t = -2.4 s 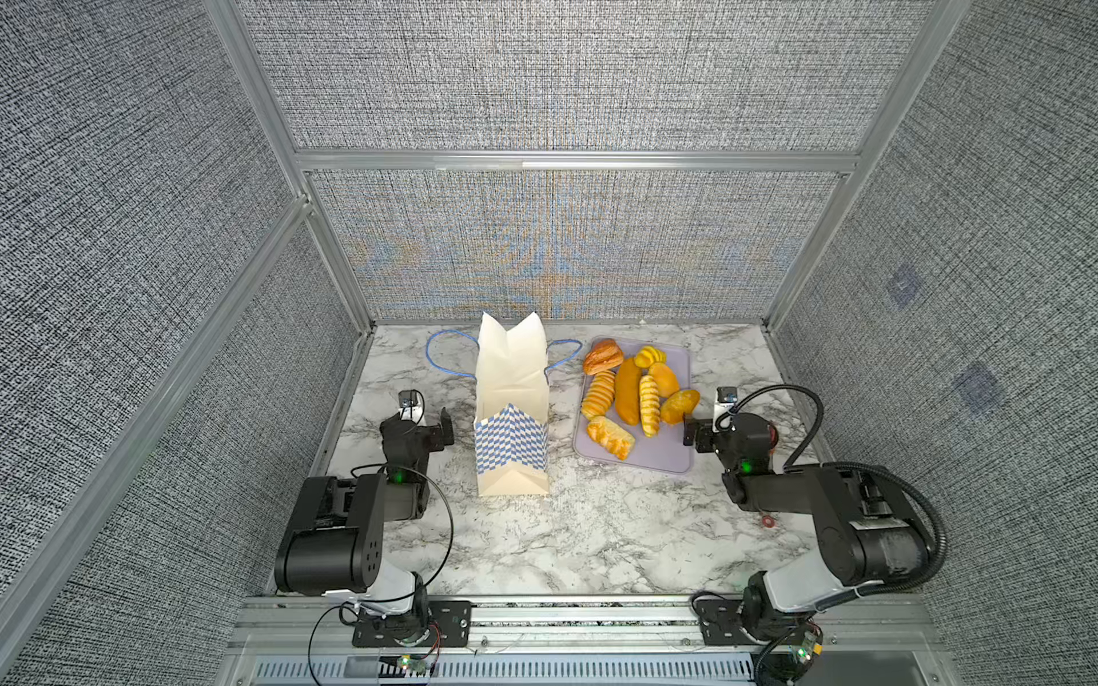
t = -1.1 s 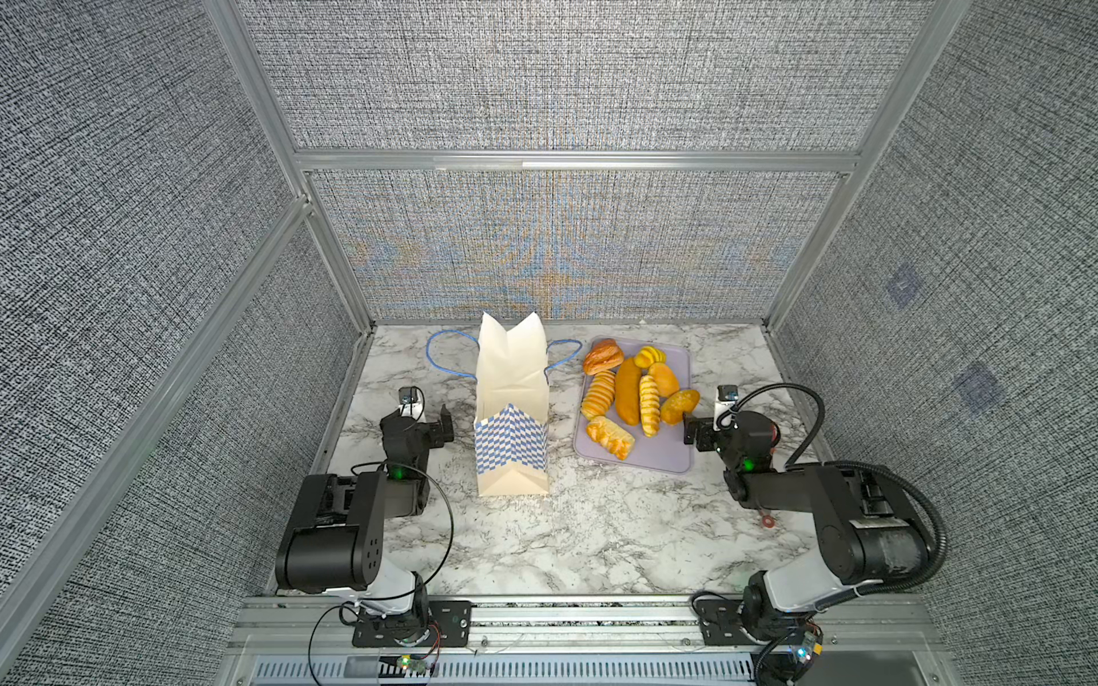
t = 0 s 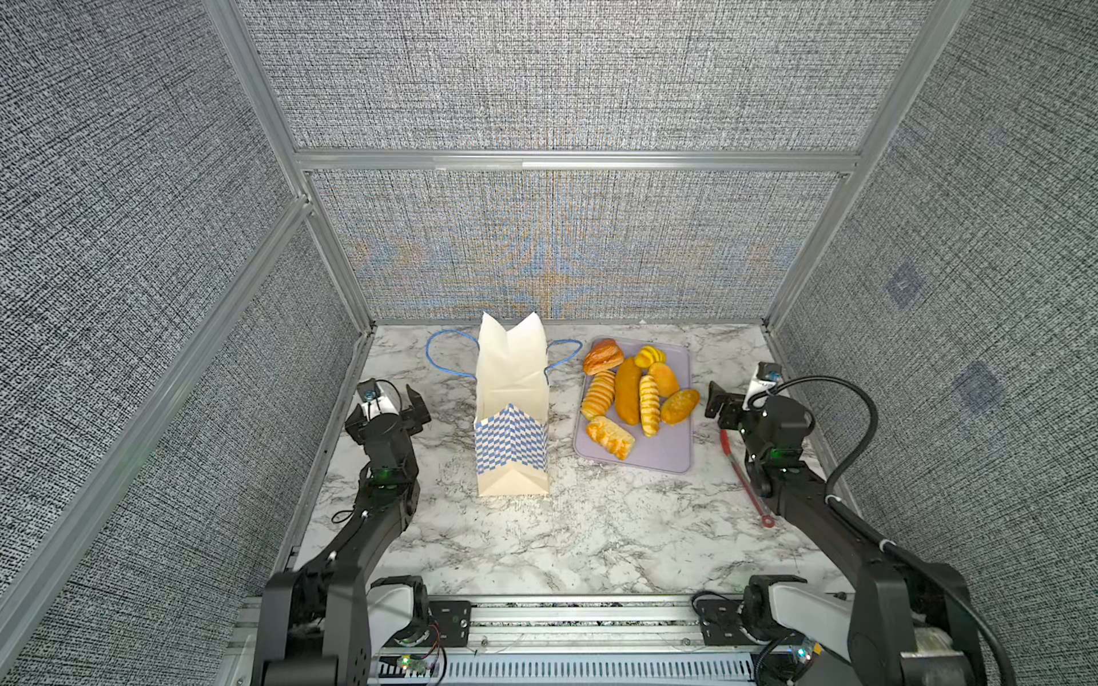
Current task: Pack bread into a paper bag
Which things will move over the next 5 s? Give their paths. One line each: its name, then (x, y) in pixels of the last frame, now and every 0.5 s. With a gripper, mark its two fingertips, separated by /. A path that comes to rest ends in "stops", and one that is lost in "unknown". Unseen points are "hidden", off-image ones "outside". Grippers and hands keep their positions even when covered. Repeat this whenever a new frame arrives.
blue checkered paper bag: (511, 408) (511, 408) (511, 408) (511, 408) (511, 408) (509, 407) (495, 400) (482, 393) stops
robot's left gripper: (360, 405)/(405, 388) (348, 448)/(388, 415) (392, 459)/(433, 434) (407, 448)/(447, 431) (434, 404)/(473, 394) (463, 382)/(489, 378) (472, 367)/(473, 366) (444, 365)/(444, 365) (420, 373)/(459, 364) (414, 380)/(458, 369) (415, 384)/(458, 372)
robot's right gripper: (713, 383)/(756, 389) (726, 396)/(765, 417) (731, 451)/(775, 477) (725, 456)/(769, 481) (694, 448)/(737, 465) (704, 441)/(749, 457) (700, 446)/(734, 455) (724, 450)/(767, 467) (739, 462)/(779, 485) (726, 466)/(764, 487) (716, 465)/(753, 481)

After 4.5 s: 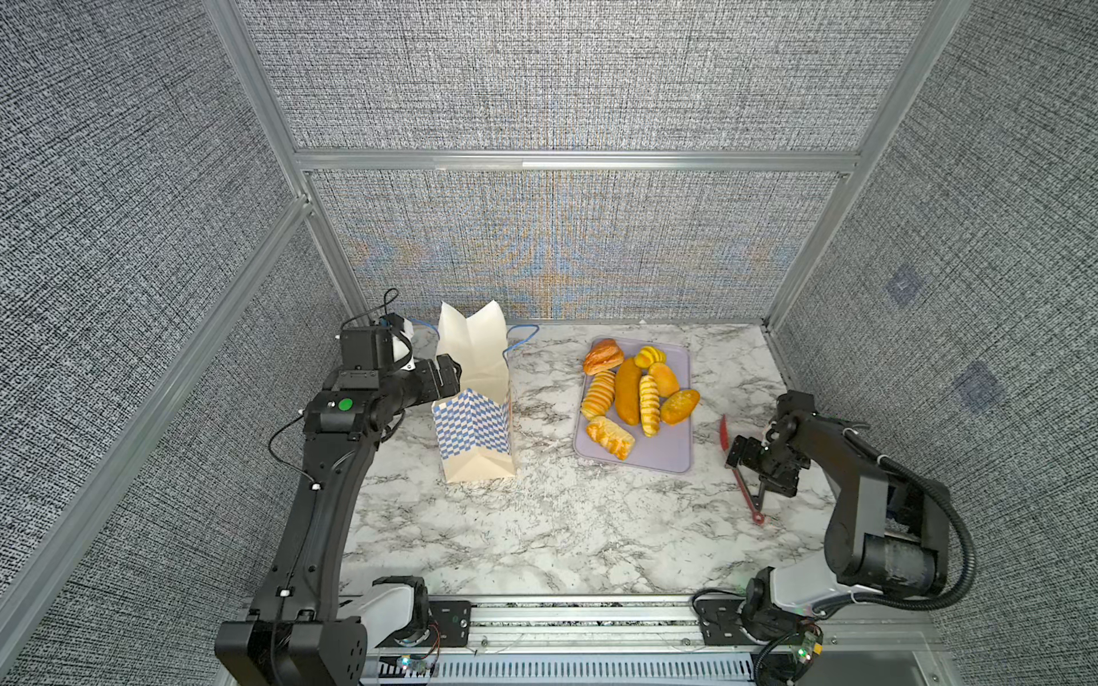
red-tipped tongs: (748, 465) (736, 454) (736, 454) (736, 453) (740, 458) (746, 448) (729, 434) (700, 425) (685, 427) (688, 434) (690, 435)
robot's left gripper: (414, 380)/(458, 369) (415, 384)/(458, 372) (415, 388)/(457, 374) (411, 387)/(455, 374) (410, 390)/(453, 376) (405, 393)/(449, 380) (395, 406)/(443, 392) (397, 418)/(445, 405) (405, 399)/(447, 387) (415, 383)/(443, 375) (442, 380)/(443, 380)
robot's right gripper: (726, 466)/(764, 487) (716, 465)/(753, 481) (715, 459)/(752, 474) (712, 459)/(748, 475) (721, 463)/(741, 471) (733, 456)/(749, 463) (727, 436)/(742, 442) (690, 435)/(704, 436) (676, 436)/(690, 435) (678, 447)/(693, 445) (682, 448)/(699, 446)

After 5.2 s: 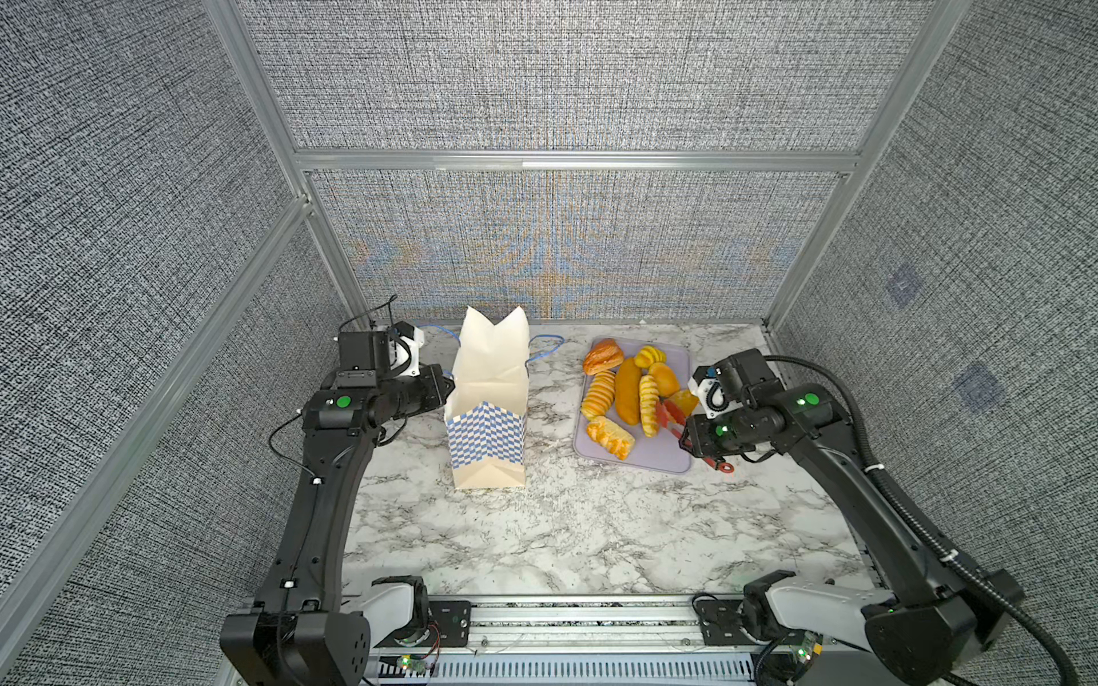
blue checkered paper bag: (489, 401) (499, 424) (492, 419) stops
red-tipped tongs: (690, 434) (679, 424) (668, 448) (659, 458) (649, 457) (643, 452) (642, 451) (652, 428) (640, 381) (583, 368) (554, 397)
short flaky pastry bread: (609, 437) (609, 437) (609, 437) (609, 437) (609, 437) (608, 436) (604, 432) (607, 398) (587, 333) (524, 322) (493, 368)
robot's left gripper: (452, 385)/(453, 385) (459, 405)/(460, 405) (448, 403)/(450, 403) (447, 403)/(448, 403) (448, 402)/(449, 402) (439, 407)/(461, 397) (439, 406)/(461, 396) (440, 405)/(460, 396) (442, 406)/(463, 396) (446, 408)/(465, 399) (451, 408)/(464, 402)
robot's right gripper: (681, 444)/(699, 442) (671, 434)/(690, 433) (661, 459)/(681, 455) (654, 474)/(677, 469) (646, 470)/(669, 464) (638, 464)/(660, 458) (645, 462)/(658, 458) (656, 445)/(667, 443) (659, 381)/(671, 379) (579, 378)/(590, 372) (565, 414)/(577, 407)

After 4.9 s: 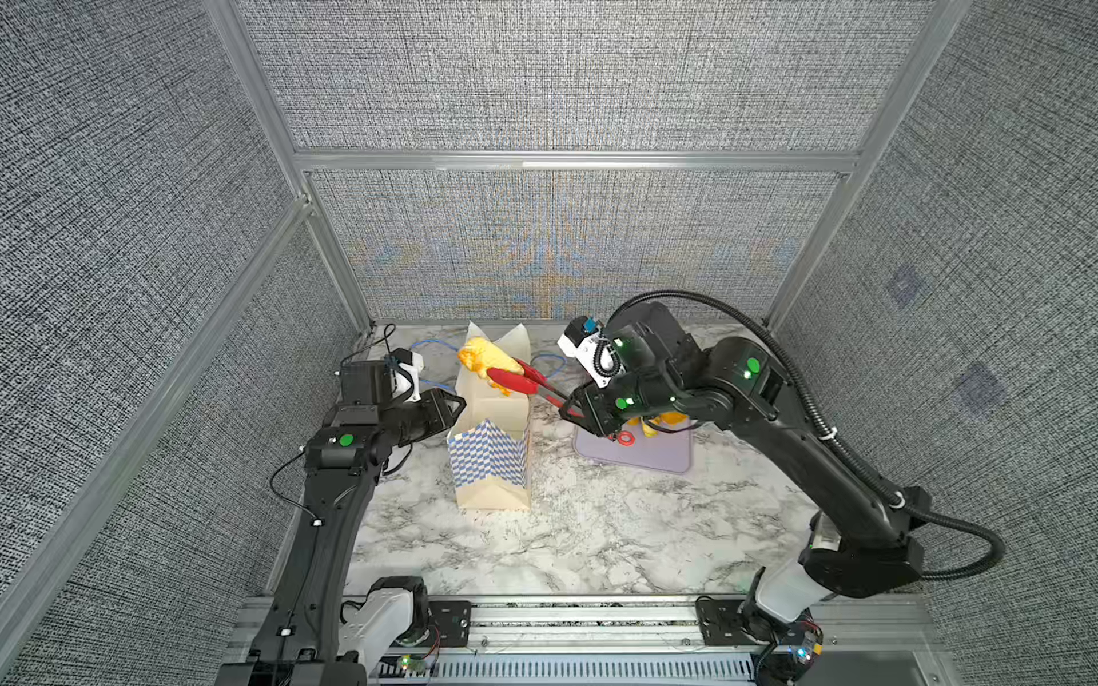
red-tipped tongs: (552, 396) (566, 404) (565, 387) (634, 365) (675, 393) (677, 441) (674, 437) (669, 426) (664, 418) (662, 413) (660, 394)
short flaky pastry bread: (491, 365) (509, 385) hidden hidden hidden hidden hidden hidden hidden hidden hidden
slim striped yellow bread: (648, 405) (648, 405) (648, 405) (648, 405) (648, 405) (648, 405) (648, 405) (648, 405) (648, 405) (646, 399) (635, 368)
robot's right gripper: (562, 411)/(574, 404) (565, 423)/(585, 411) (562, 410)/(582, 397) (632, 379)/(654, 372) (673, 411)/(694, 411) (669, 451)/(688, 454) (666, 447)/(686, 450) (661, 434)/(680, 437) (657, 429)/(677, 432) (659, 427)/(674, 429) (669, 417)/(682, 420)

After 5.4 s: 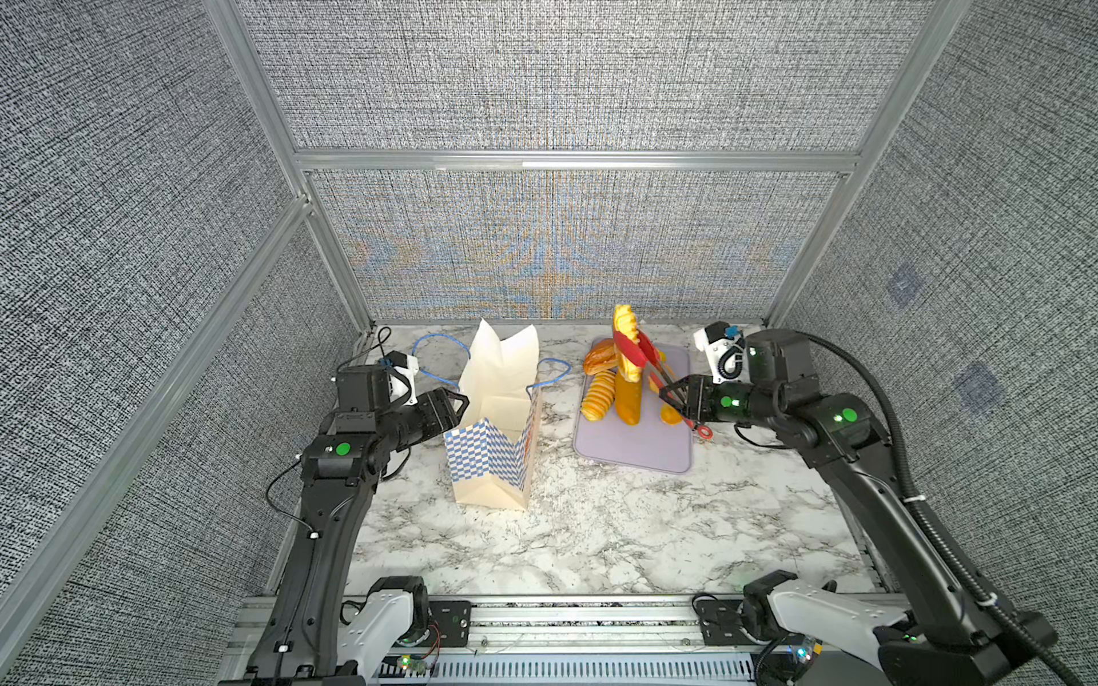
red-tipped tongs: (659, 379) (612, 362) (564, 372) (560, 386) (561, 388) (560, 382) (588, 370) (643, 357) (676, 387) (659, 412) (646, 418)
slim striped yellow bread: (626, 343) (566, 317) (510, 333) (510, 357) (512, 419) (506, 435) stops
robot's right gripper: (660, 392)/(672, 393) (621, 379)/(629, 376) (574, 389)/(582, 385) (565, 405)/(575, 400) (563, 410)/(579, 401) (563, 406)/(579, 398) (576, 390)/(592, 380) (632, 372)/(656, 368) (667, 395)/(690, 397) (648, 419)/(669, 424) (638, 422)/(660, 429)

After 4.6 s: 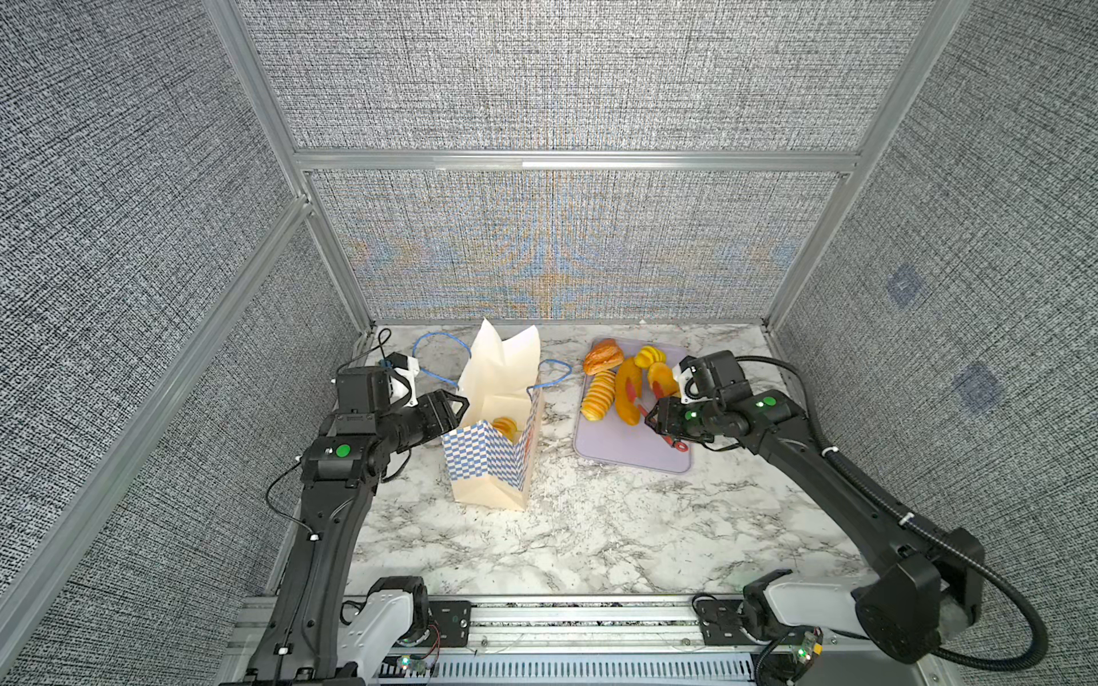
red-tipped tongs: (655, 415) (645, 418) (638, 415) (641, 421) (645, 424) (654, 415) (639, 385) (592, 379) (556, 390) (542, 405) (539, 418)
long smooth orange loaf: (628, 391) (628, 391) (628, 391) (625, 390) (622, 384) (628, 367) (604, 321) (538, 309) (504, 321) (497, 339) (497, 354)
robot's right gripper: (647, 420)/(667, 425) (636, 423)/(658, 430) (630, 423)/(651, 432) (638, 427)/(651, 433) (643, 438)/(655, 444) (654, 430)/(666, 436) (647, 396)/(658, 398) (606, 397)/(618, 392) (560, 412)/(574, 405) (548, 423)/(563, 419) (543, 434)/(559, 431)

